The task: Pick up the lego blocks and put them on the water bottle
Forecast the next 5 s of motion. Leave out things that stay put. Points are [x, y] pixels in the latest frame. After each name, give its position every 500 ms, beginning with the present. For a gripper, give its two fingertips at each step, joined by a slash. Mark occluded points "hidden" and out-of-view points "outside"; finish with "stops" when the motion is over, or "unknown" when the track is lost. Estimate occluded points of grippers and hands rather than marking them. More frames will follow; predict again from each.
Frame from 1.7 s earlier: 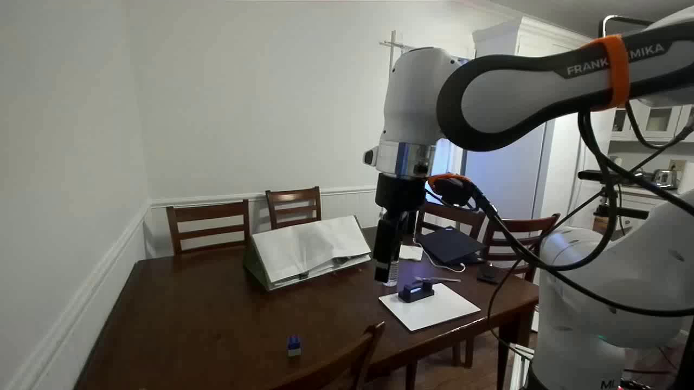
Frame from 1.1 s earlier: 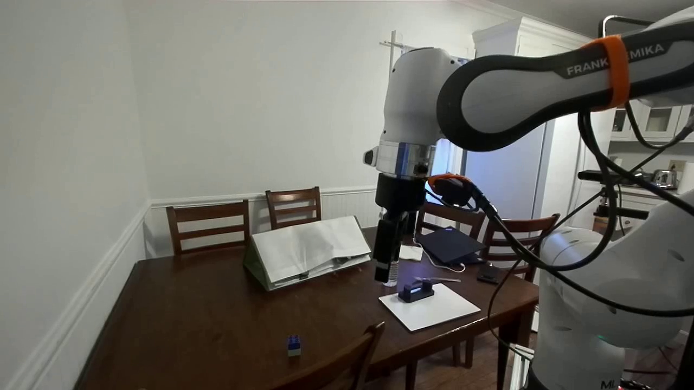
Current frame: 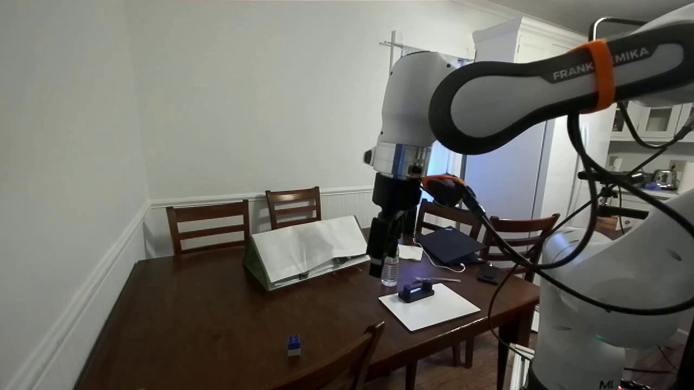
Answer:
blue and green lego blocks: [294, 346] [294, 346] [294, 346] [294, 346] [294, 346] [294, 346] [294, 346] [294, 346] [292, 345] [295, 322] [311, 272]
gripper: [388, 255]/[374, 273] [378, 257]/[352, 271] [350, 275]/[316, 278] [343, 283]/[308, 284] [339, 298]/[305, 300] [333, 315]/[300, 316] [321, 328]/[289, 327] [312, 341]/[281, 341] [303, 346]/[283, 347] [298, 331]/[286, 331] [315, 274]/[305, 273]

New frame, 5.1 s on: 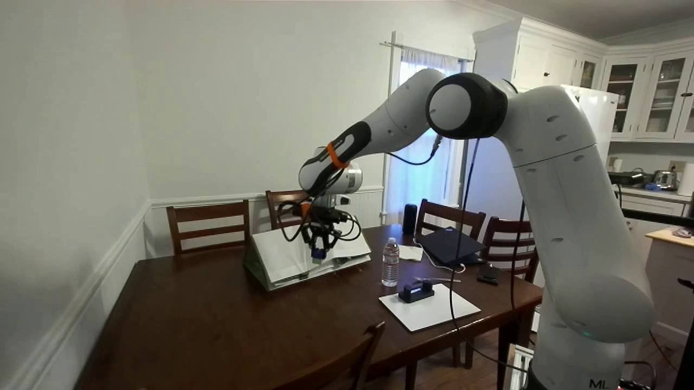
blue and green lego blocks: [319, 256] [360, 226] [375, 223] [389, 222] [393, 224] [396, 229] [396, 233] [393, 235] [393, 235] stops
gripper: [323, 258]/[314, 256] [365, 227]/[357, 224] [397, 223]/[390, 220] [394, 224]/[388, 222] [397, 230]/[391, 227] [401, 233]/[395, 230] [400, 235]/[394, 233] [398, 236]/[393, 233] [398, 236]/[392, 233] stops

